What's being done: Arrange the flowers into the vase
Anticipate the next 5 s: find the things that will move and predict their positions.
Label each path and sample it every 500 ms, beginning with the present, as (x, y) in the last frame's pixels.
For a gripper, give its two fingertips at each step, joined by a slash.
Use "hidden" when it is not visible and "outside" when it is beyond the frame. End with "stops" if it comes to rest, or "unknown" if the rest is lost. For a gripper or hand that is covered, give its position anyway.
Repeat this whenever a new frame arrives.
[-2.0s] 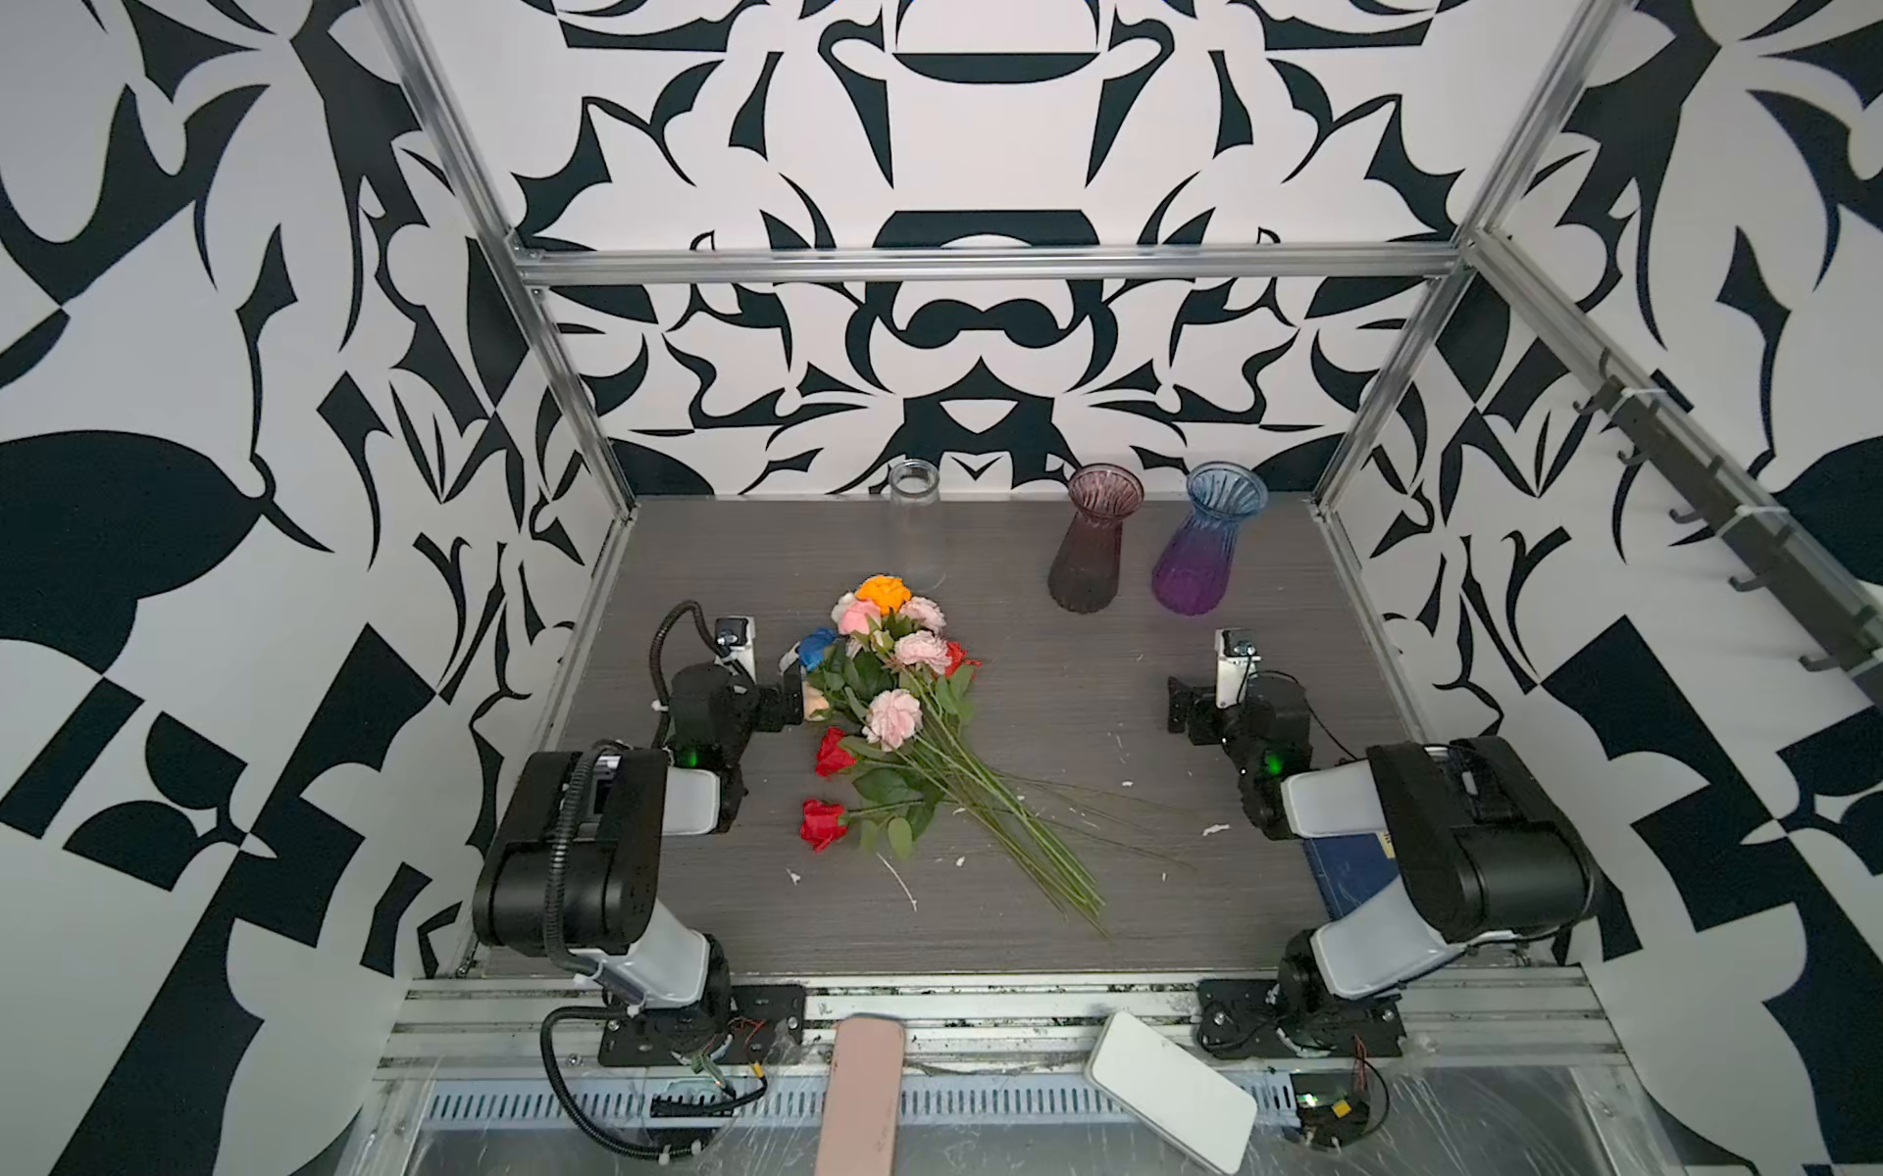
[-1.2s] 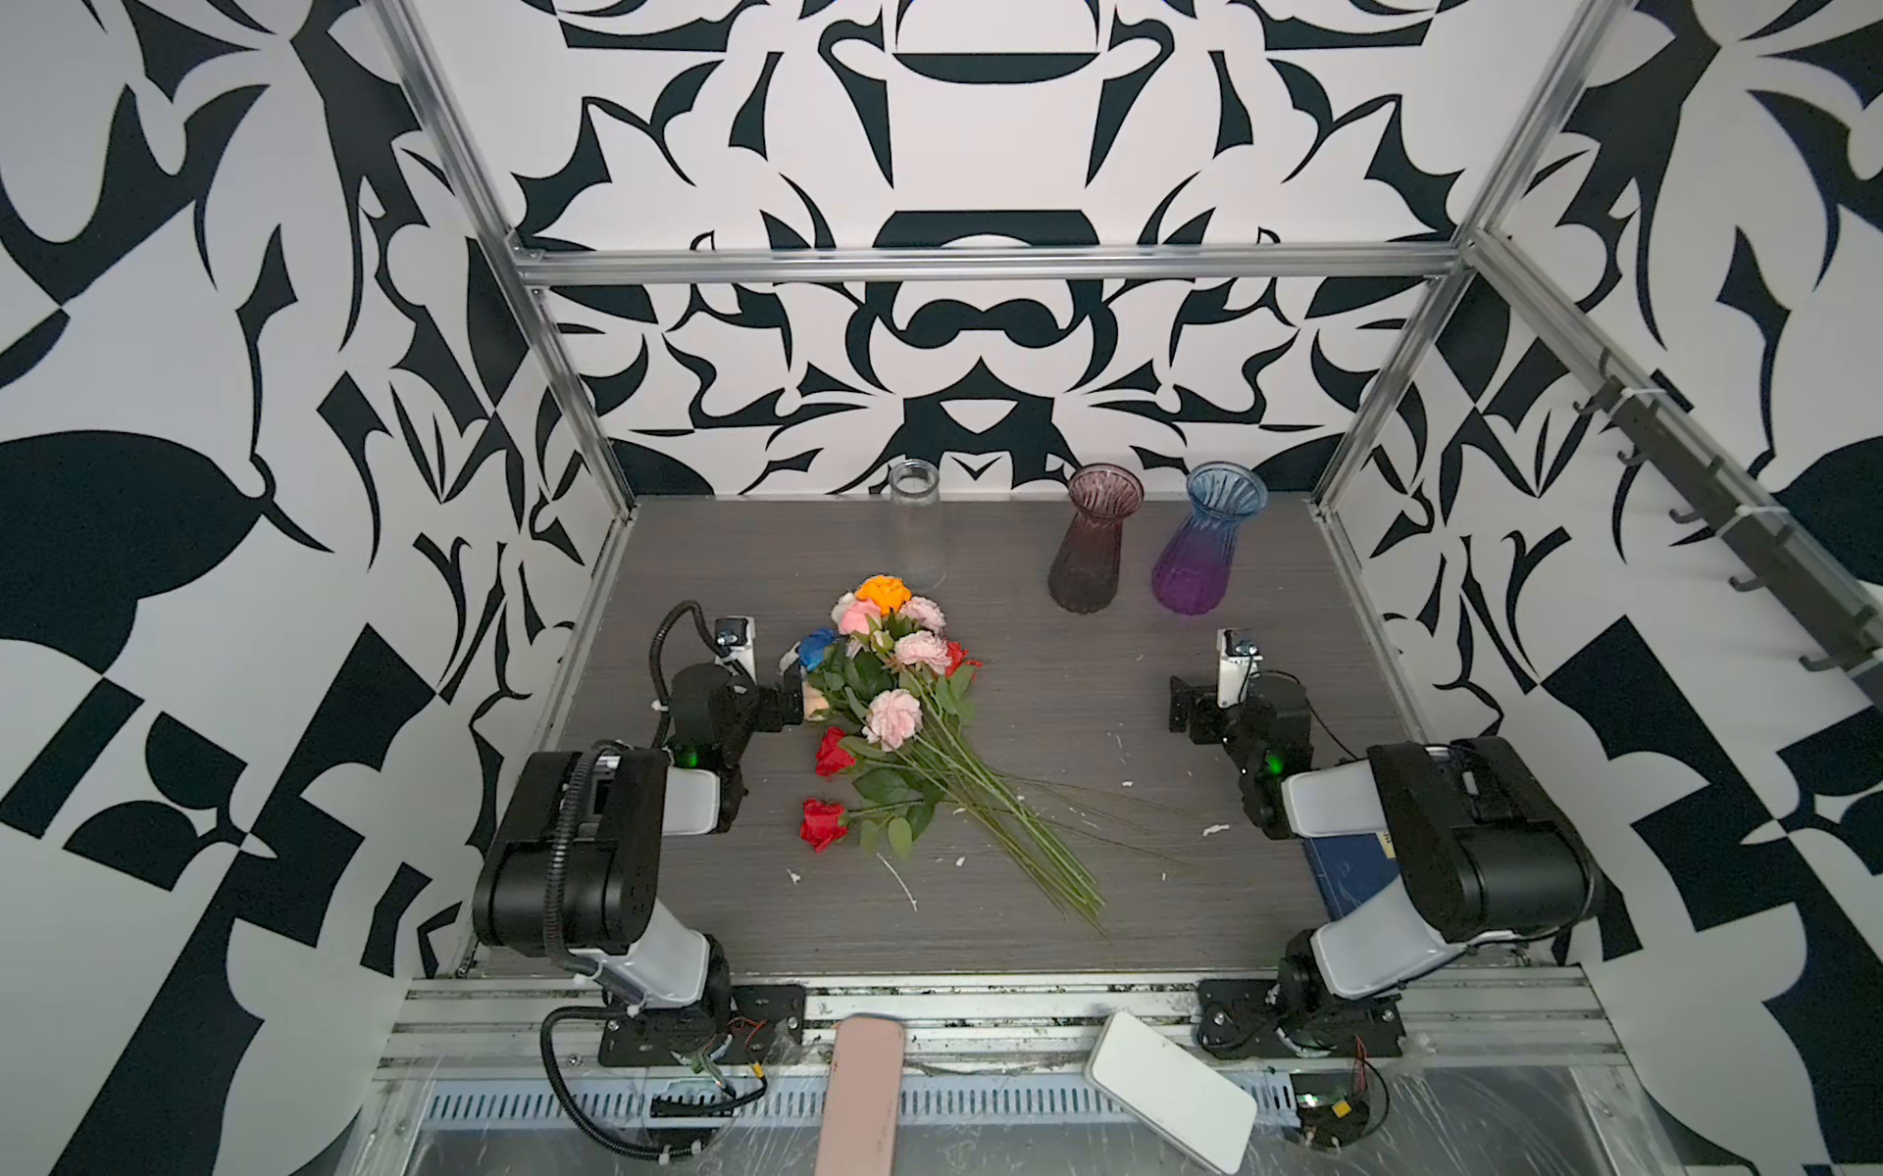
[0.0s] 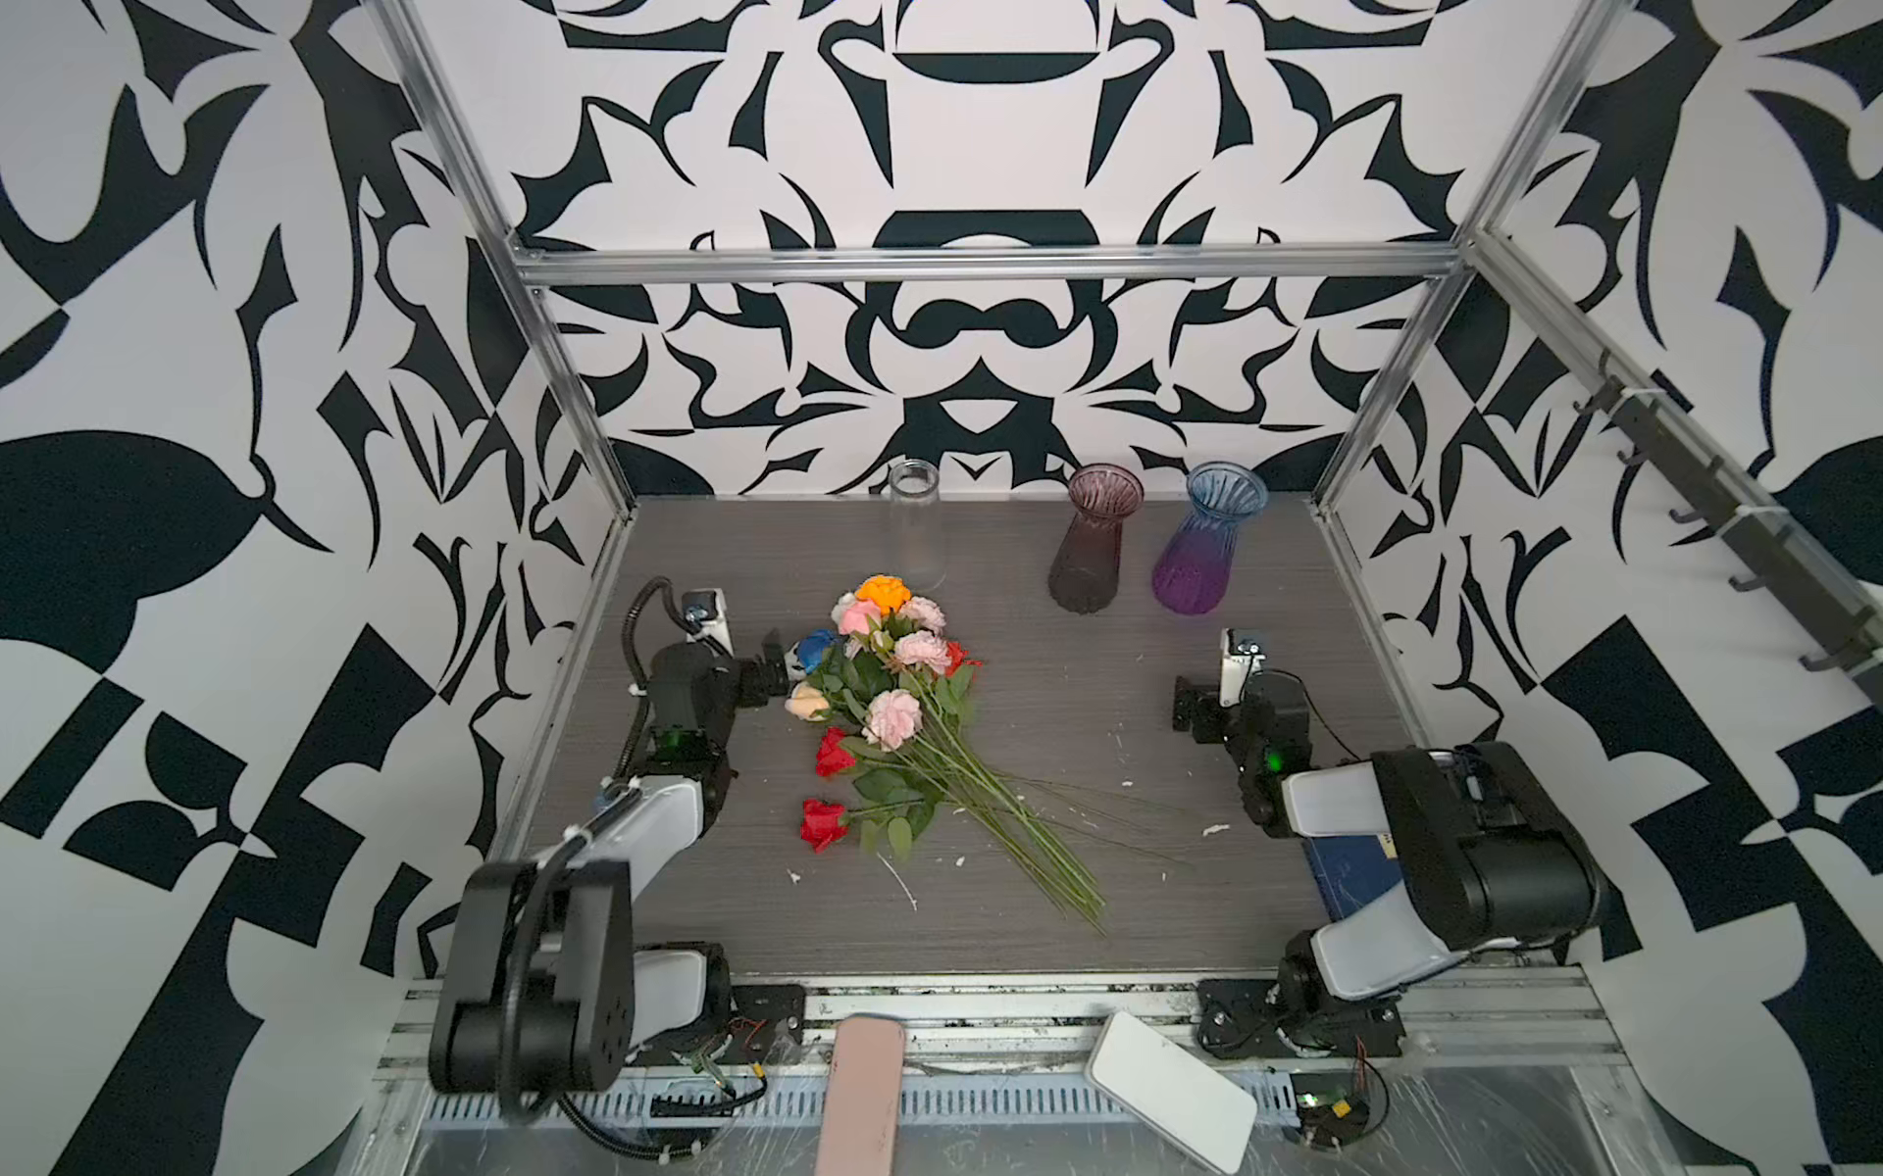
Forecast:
clear glass vase: (915, 520) (915, 520) (915, 520) (915, 519) (935, 534) (993, 584) (1023, 655) (1020, 677) stops
robot's left gripper: (700, 639)/(774, 633) (814, 523)/(879, 524) (864, 514)/(921, 528) (889, 487)/(939, 507) (909, 481)/(943, 500) (981, 533)/(1011, 557) (1030, 612)/(1057, 646) (1023, 631)/(1050, 671) (1009, 621)/(1048, 682) (969, 579)/(1026, 633) (854, 694)/(918, 677)
robot's right gripper: (1179, 679)/(1249, 677) (1203, 582)/(1276, 598) (1179, 669)/(1245, 692) (1163, 683)/(1226, 706) (1160, 683)/(1223, 706) (1153, 684)/(1211, 710) (1143, 677)/(1197, 704) (1099, 672)/(1153, 693) (1082, 671)/(1137, 689) (1092, 672)/(1148, 688) (1077, 820)/(1125, 819)

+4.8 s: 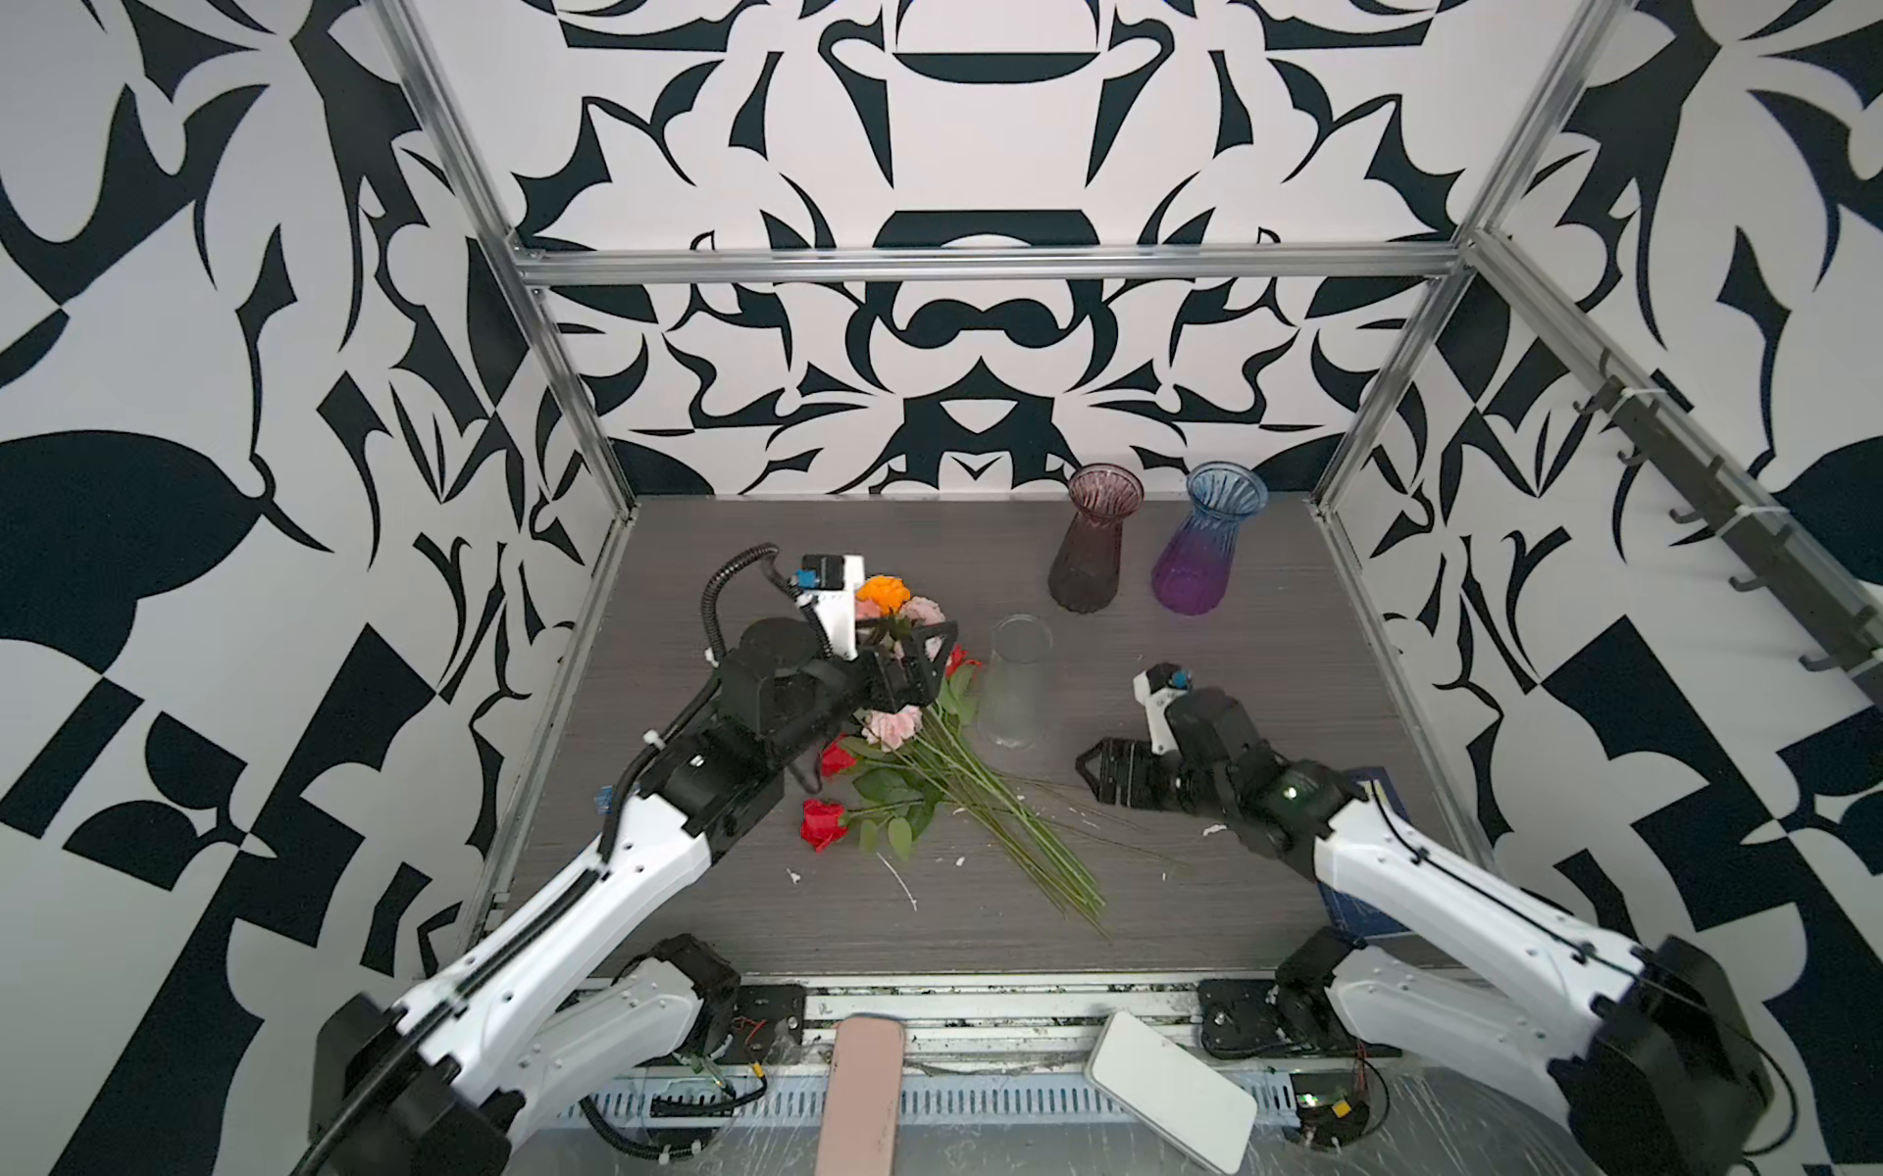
pink multi-bloom flower: (947, 735) (947, 735) (947, 735) (947, 735) (947, 735) (947, 735) (958, 717) (964, 700) (943, 681) (936, 673) (916, 638)
robot's left gripper: (890, 622)/(956, 629) (824, 766)/(891, 733) (851, 787)/(910, 751) (868, 745)/(920, 699) (893, 713)/(946, 670) (891, 714)/(942, 670) (884, 715)/(934, 670) (892, 715)/(935, 672) (914, 707)/(941, 676) (944, 701)/(958, 686) (962, 692)/(963, 691)
robot's right gripper: (1080, 761)/(1133, 766) (1046, 822)/(1082, 820) (1014, 826)/(1028, 822) (1022, 840)/(1027, 838) (1027, 826)/(1036, 822) (1026, 833)/(1034, 830) (1032, 811)/(1037, 807) (1032, 802)/(1034, 801) (996, 767)/(997, 766) (992, 767)/(993, 766) (982, 769)/(1006, 754)

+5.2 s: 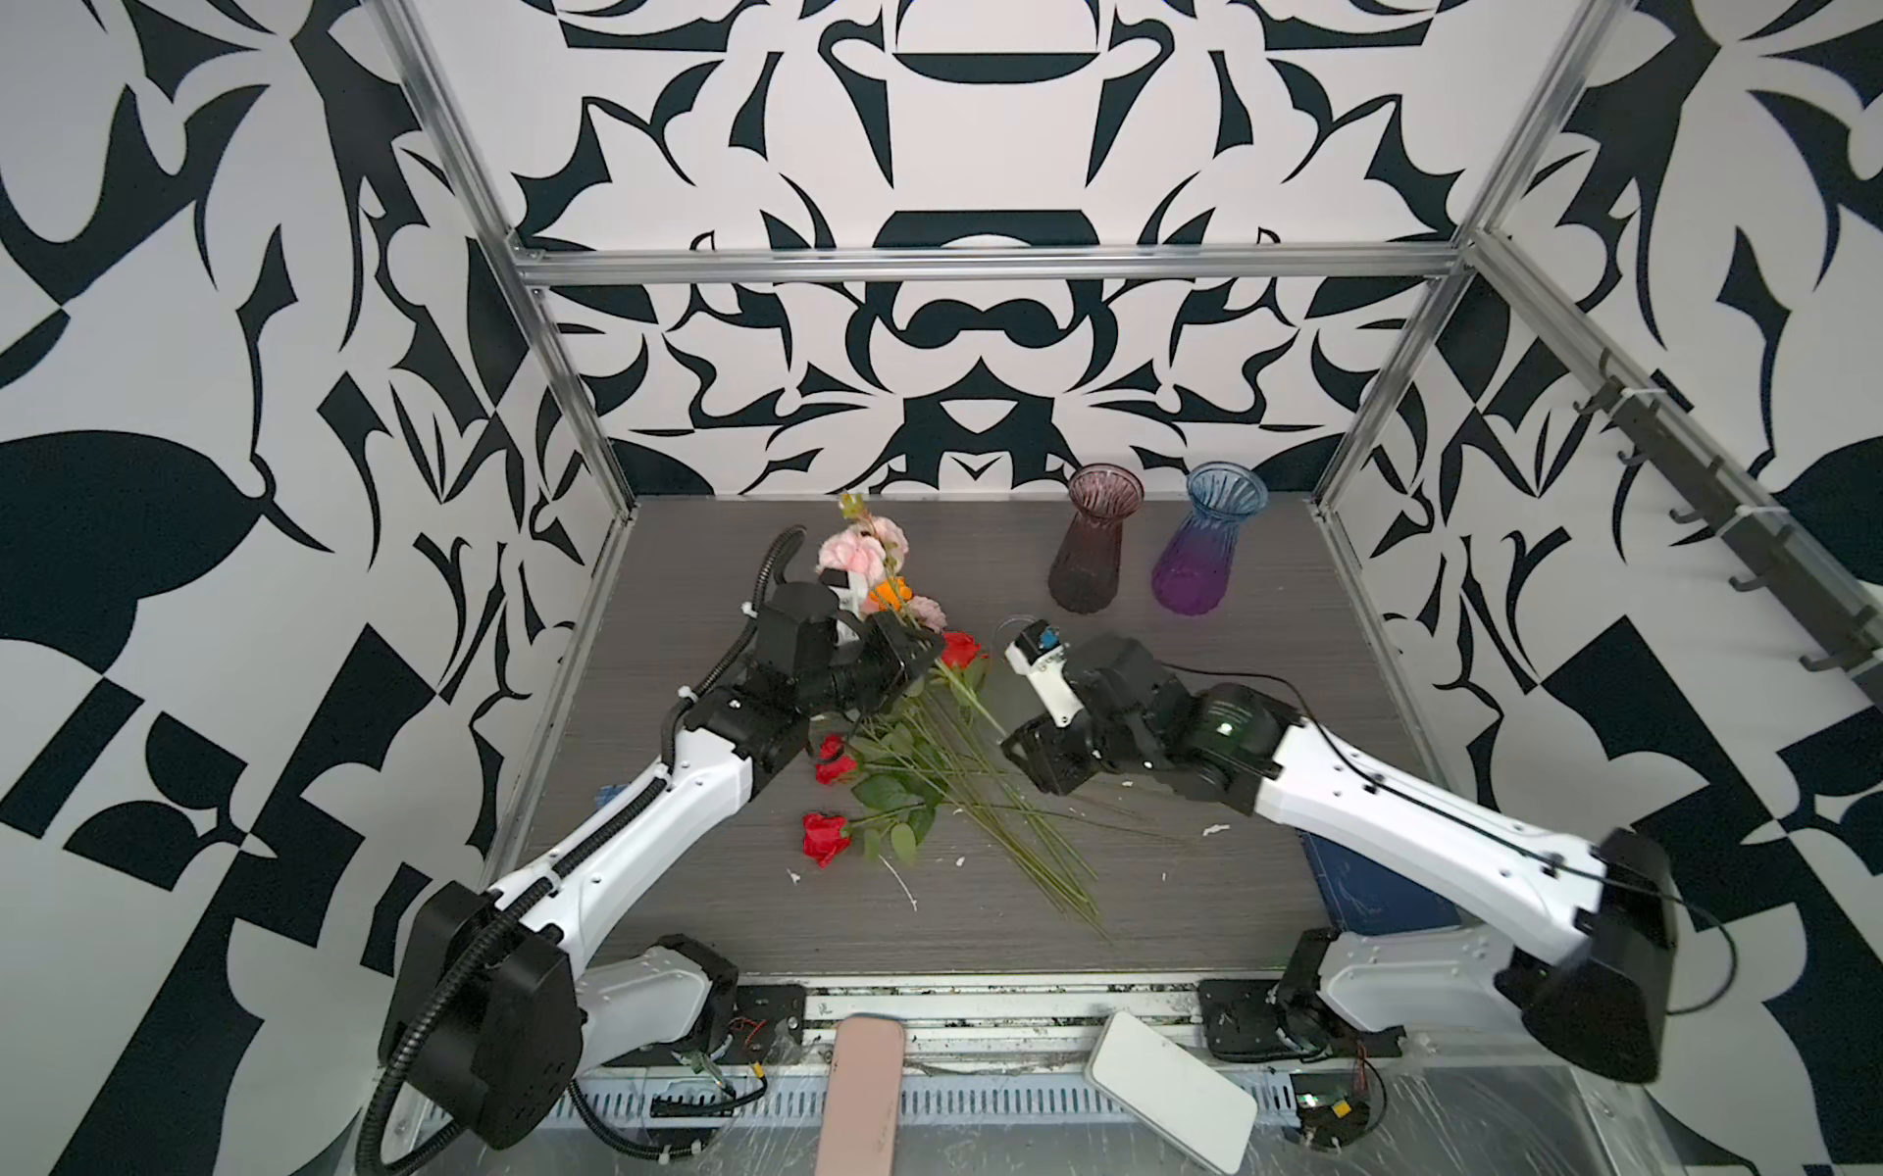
pink multi-bloom flower: (900, 614) (880, 379) (992, 385) (1062, 435) (1065, 420) (1050, 417) (1053, 525) (1051, 544) stops
robot's left gripper: (942, 644)/(943, 643) (933, 438)/(935, 437) (1019, 471)/(1022, 472) (1056, 512)/(1059, 514) (1057, 497)/(1060, 499) (1049, 495)/(1051, 496) (1017, 524)/(1068, 551) (889, 618)/(964, 622) (812, 719)/(866, 689) (803, 735)/(840, 706) (801, 724)/(839, 694)
robot's right gripper: (1006, 746)/(1040, 725) (1148, 771)/(1187, 770) (1147, 778)/(1185, 783) (1148, 776)/(1186, 781) (1146, 776)/(1184, 780) (1142, 776)/(1180, 779) (1142, 776)/(1179, 779) (1120, 782)/(1157, 786) (1048, 805)/(1077, 807) (971, 816)/(996, 810) (967, 841)/(980, 837)

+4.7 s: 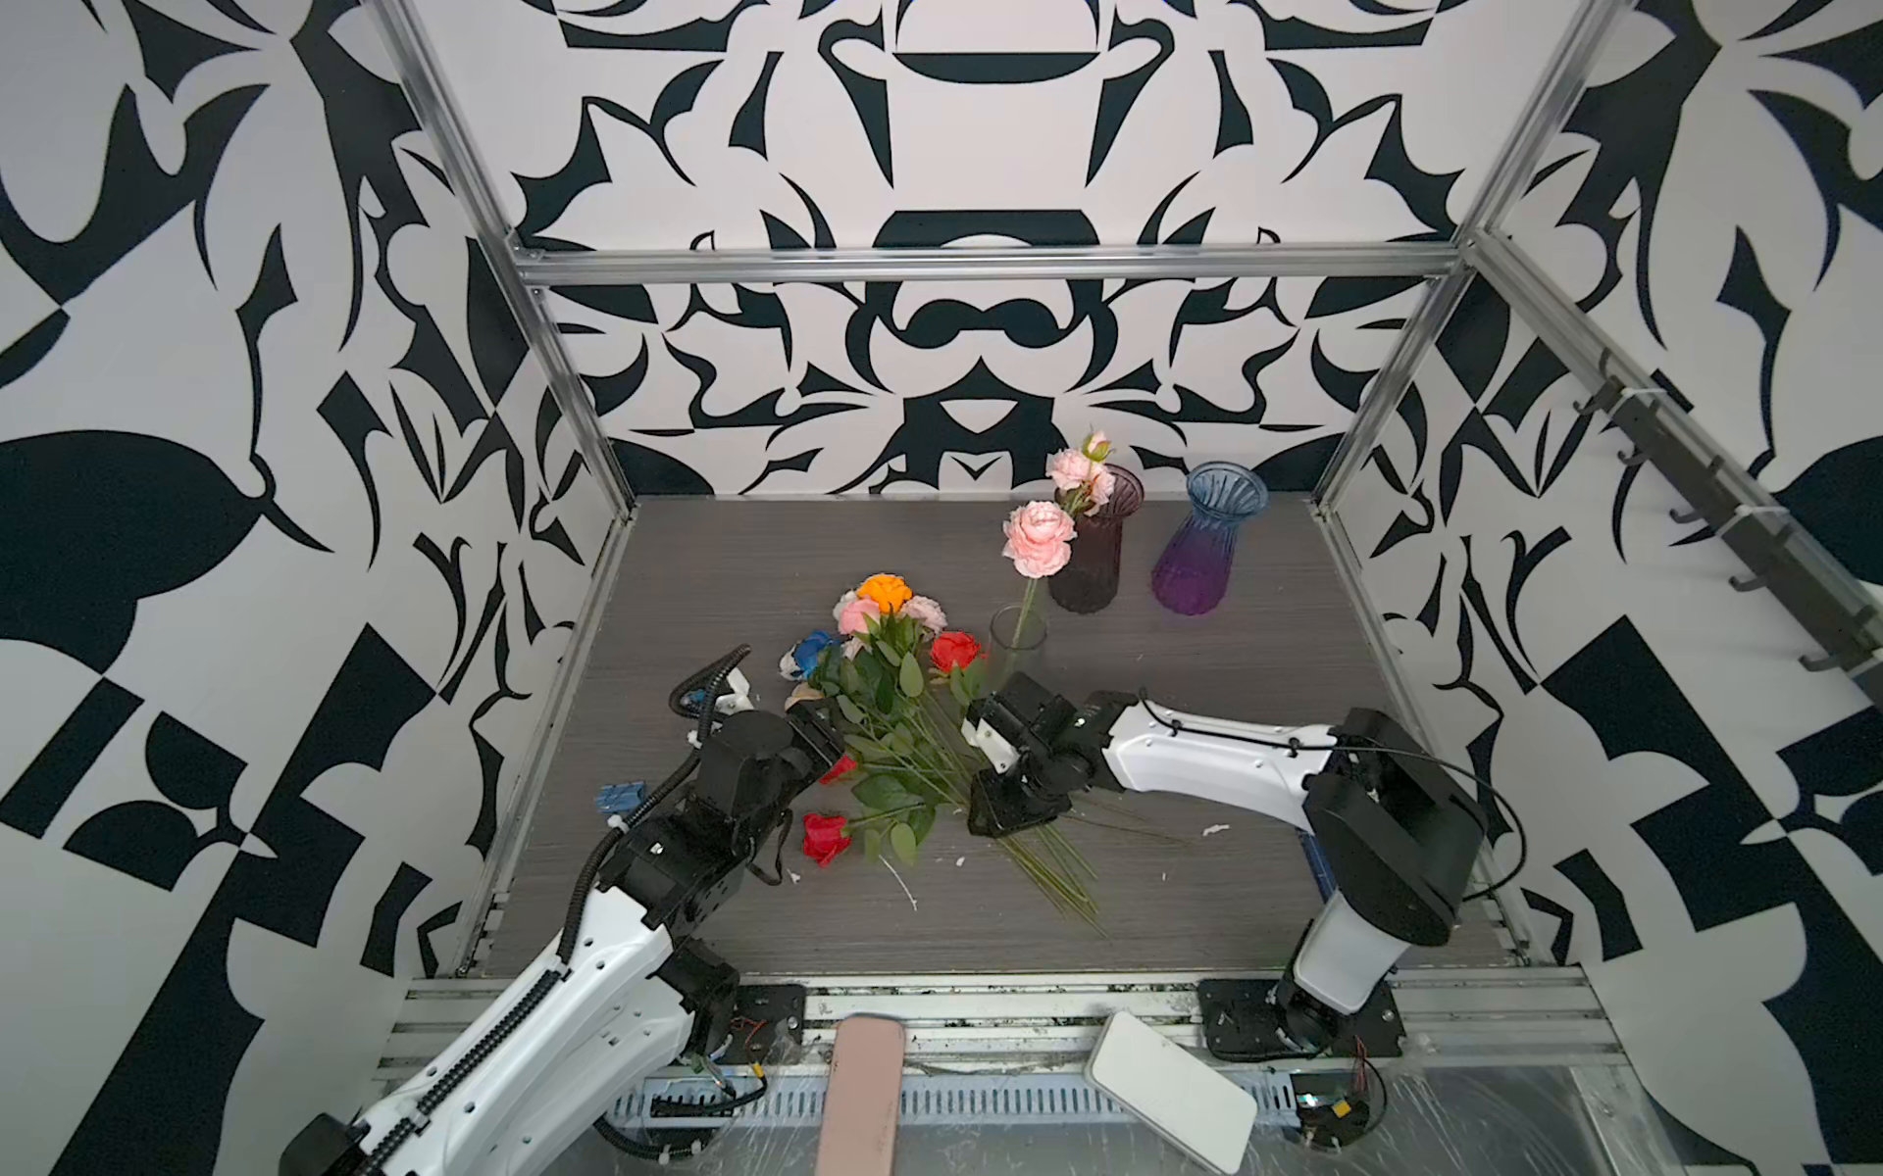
blue rose: (909, 750) (909, 753) (908, 756) (901, 731) (889, 664) (893, 639) (883, 576) (830, 391) (883, 363) (924, 351) (946, 360)
robot's left gripper: (797, 733)/(833, 704) (805, 717)/(844, 689) (815, 719)/(856, 691) (814, 705)/(848, 682) (830, 670)/(851, 654) (881, 641)/(888, 626) (896, 609)/(896, 608) (871, 461)/(873, 461) (911, 426)/(913, 427) (948, 408)/(950, 408) (971, 412)/(973, 412)
robot's right gripper: (971, 828)/(994, 821) (970, 830)/(970, 830) (960, 837)/(974, 832) (941, 813)/(941, 812) (917, 741)/(917, 740) (923, 716)/(923, 716) (939, 690)/(970, 674) (1219, 645)/(1256, 655) (1215, 727)/(1245, 744) (1223, 719)/(1251, 736) (1231, 719)/(1260, 736)

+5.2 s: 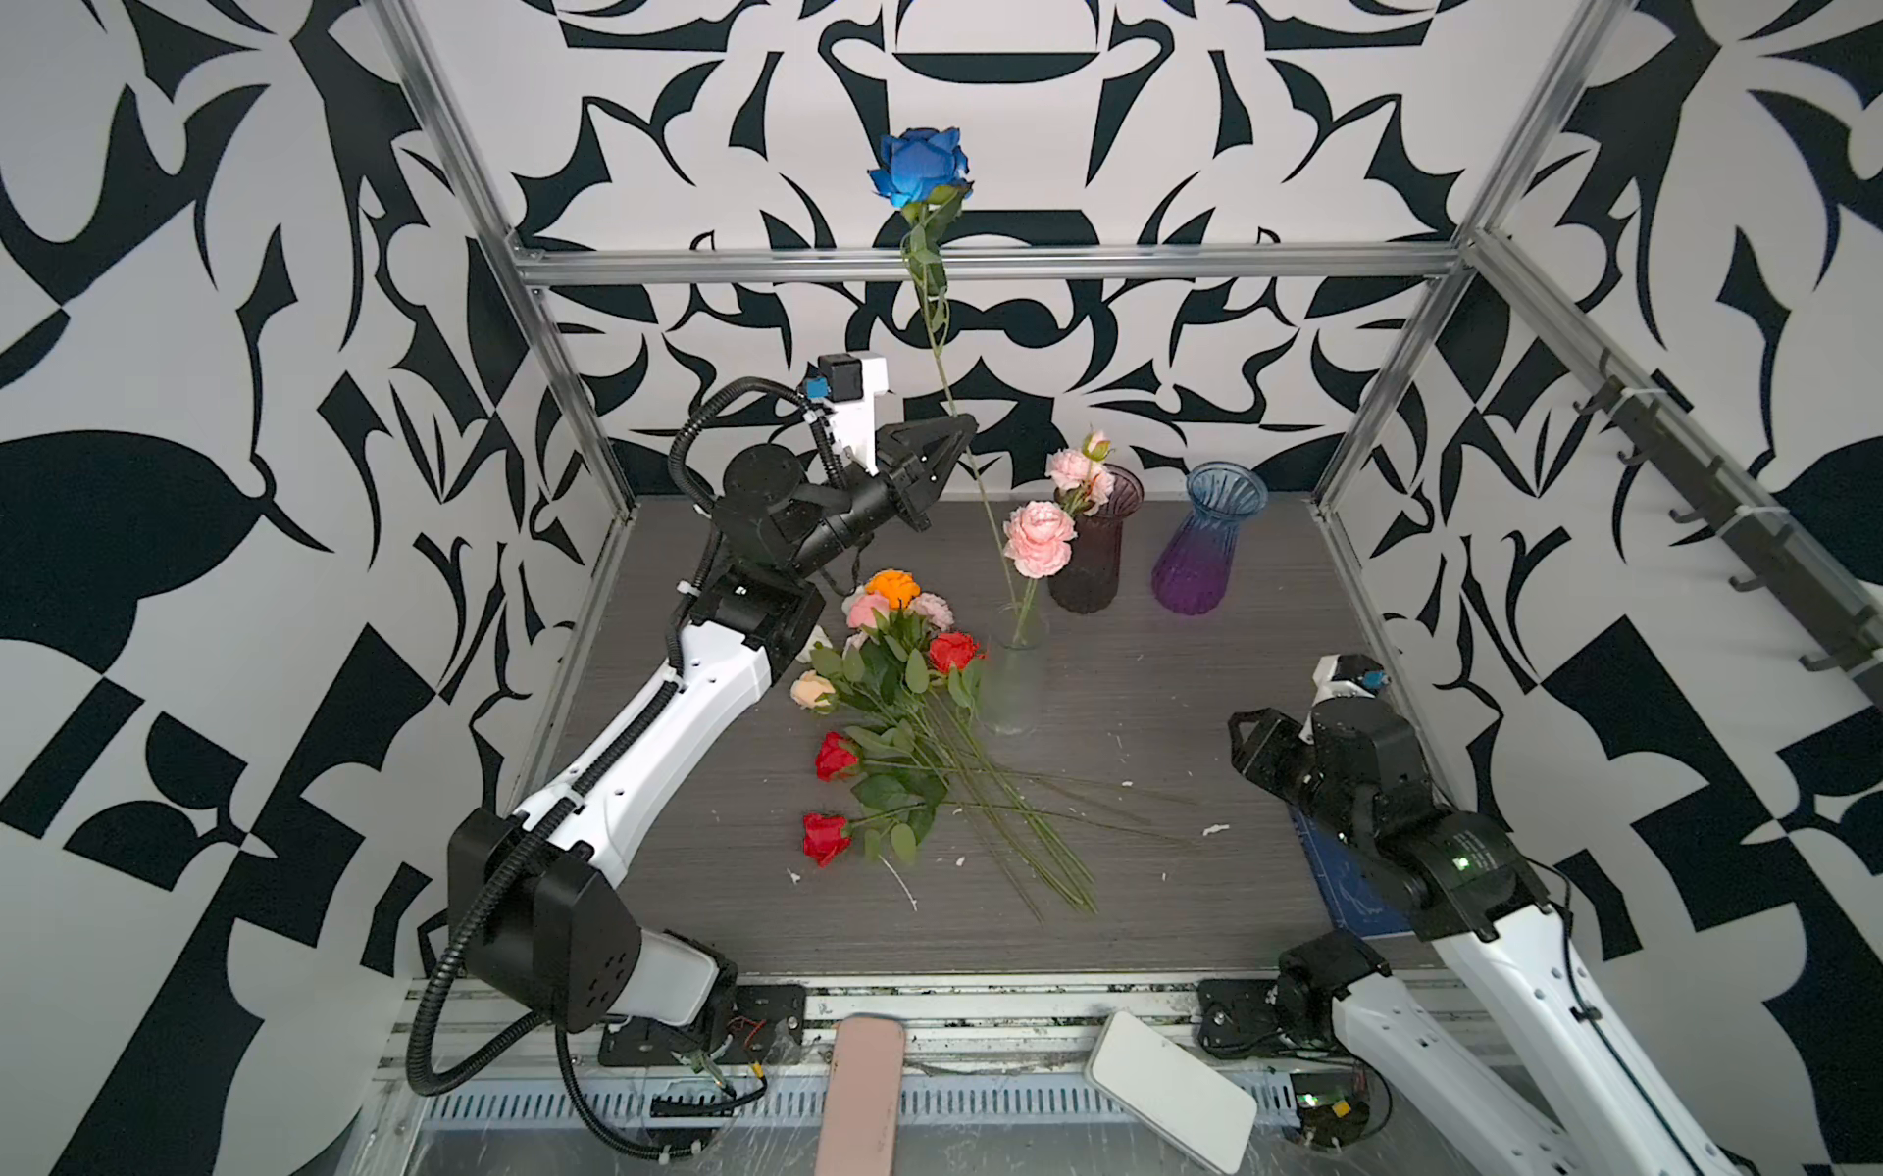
blue rose: (953, 370) (953, 415) (960, 475) (967, 495) (975, 511) (979, 517) (977, 515) (1001, 502) stops
robot's left gripper: (974, 421)/(975, 422) (970, 460)/(971, 460) (961, 454)/(989, 470) (965, 460)/(991, 475) (975, 497)/(999, 509) (986, 511)/(1010, 520) (993, 533)/(1020, 533) (977, 531)/(1009, 526) (877, 569)/(910, 553) (833, 654)/(862, 627) (813, 684)/(841, 655)
robot's right gripper: (1231, 719)/(1260, 736) (1225, 720)/(1255, 736) (1221, 717)/(1250, 733) (1223, 716)/(1252, 732) (1226, 718)/(1255, 734) (1229, 722)/(1257, 737) (1228, 722)/(1257, 738) (1215, 720)/(1244, 735) (1183, 714)/(1212, 729) (1058, 810)/(1080, 816) (982, 826)/(998, 825)

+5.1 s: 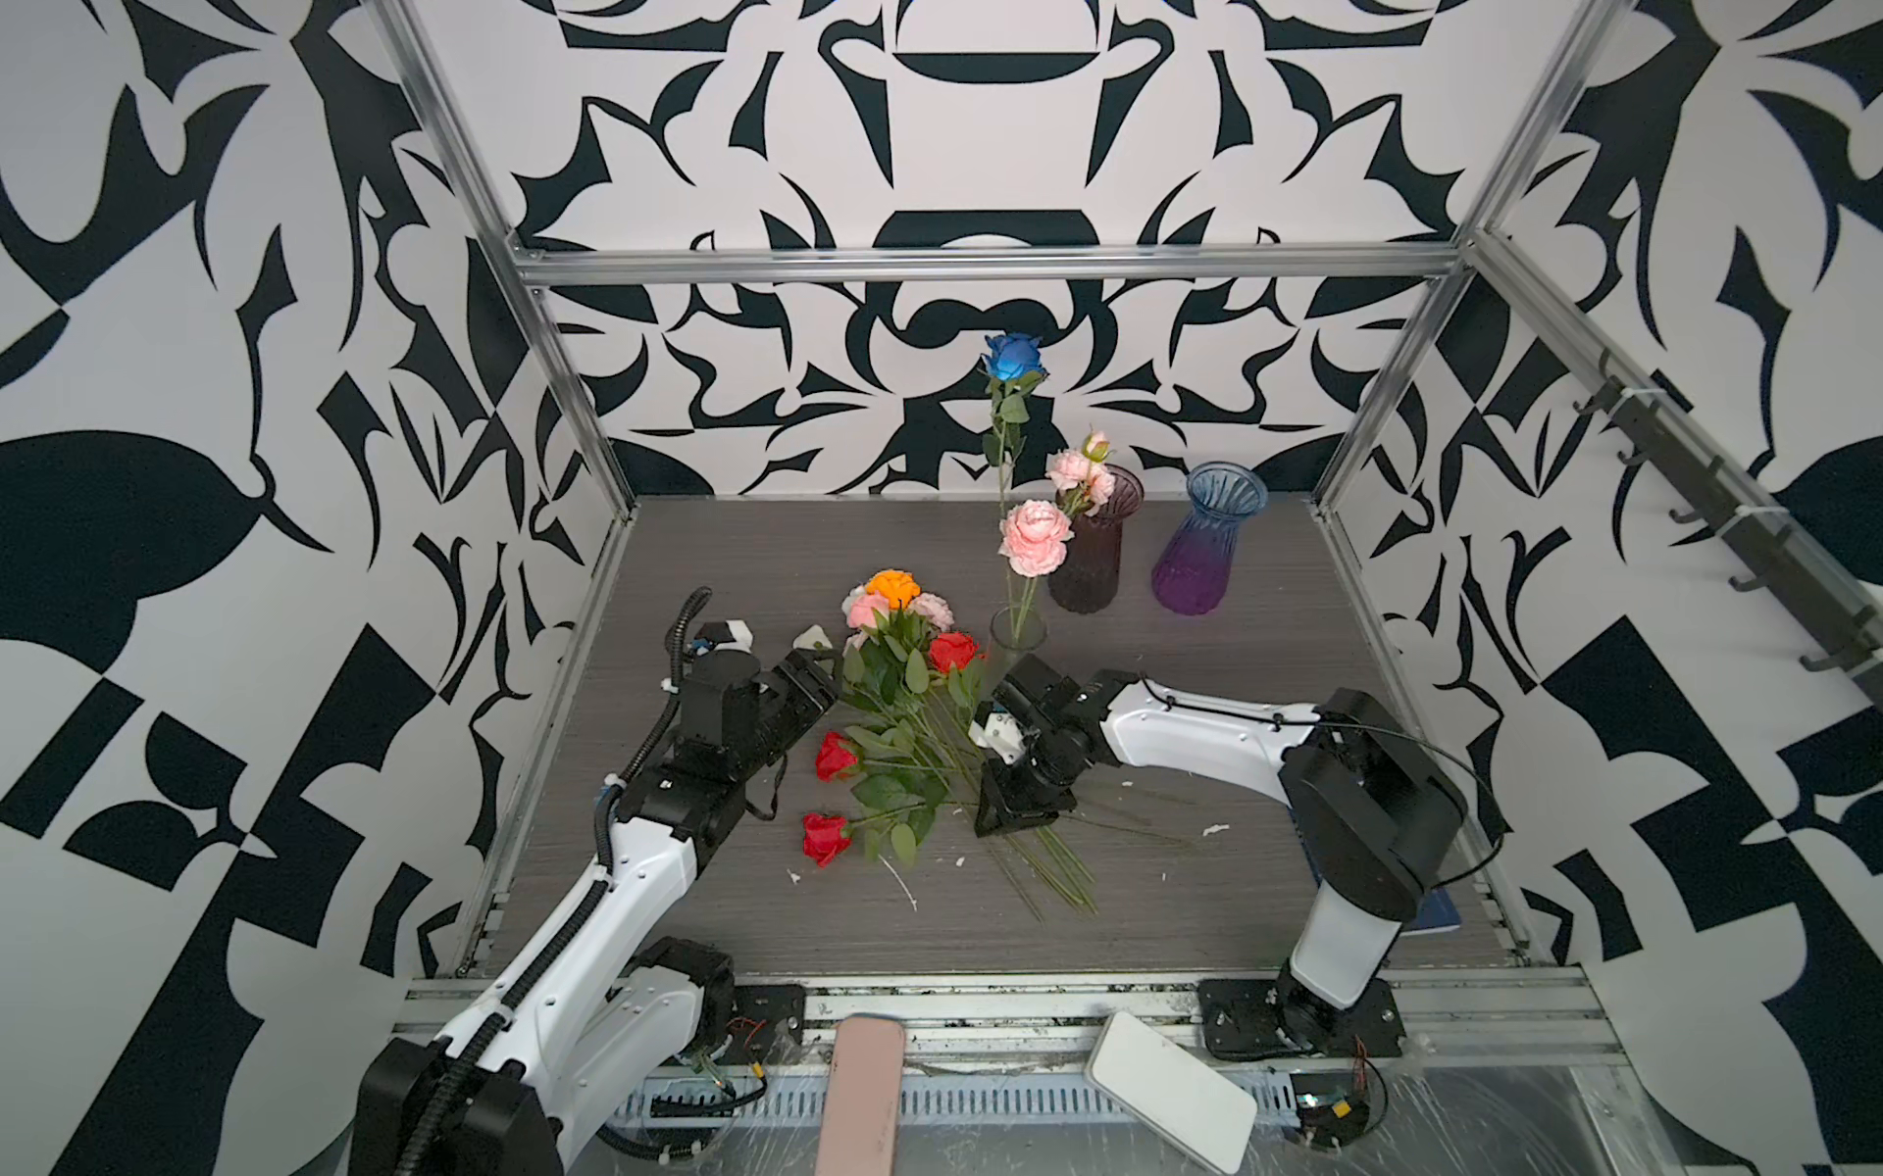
white rose: (903, 753) (905, 751) (898, 723) (883, 643) (885, 604) (894, 594) (900, 594) (911, 488) (921, 382) (926, 382) (919, 428)
robot's left gripper: (810, 687)/(840, 656) (804, 699)/(840, 642) (815, 676)/(849, 618) (860, 626)/(885, 587) (891, 591)/(901, 571) (907, 590)/(913, 577) (930, 592)/(933, 587) (938, 541)/(939, 540) (973, 455)/(974, 455) (985, 446)/(988, 447) (979, 476)/(981, 477)
robot's right gripper: (977, 832)/(993, 831) (976, 851)/(988, 848) (958, 814)/(958, 814) (929, 751)/(930, 750) (933, 737)/(933, 737) (947, 721)/(948, 721) (951, 723)/(952, 723) (997, 693)/(1025, 685) (1147, 681)/(1178, 688) (1151, 694)/(1182, 703) (1153, 694)/(1184, 703)

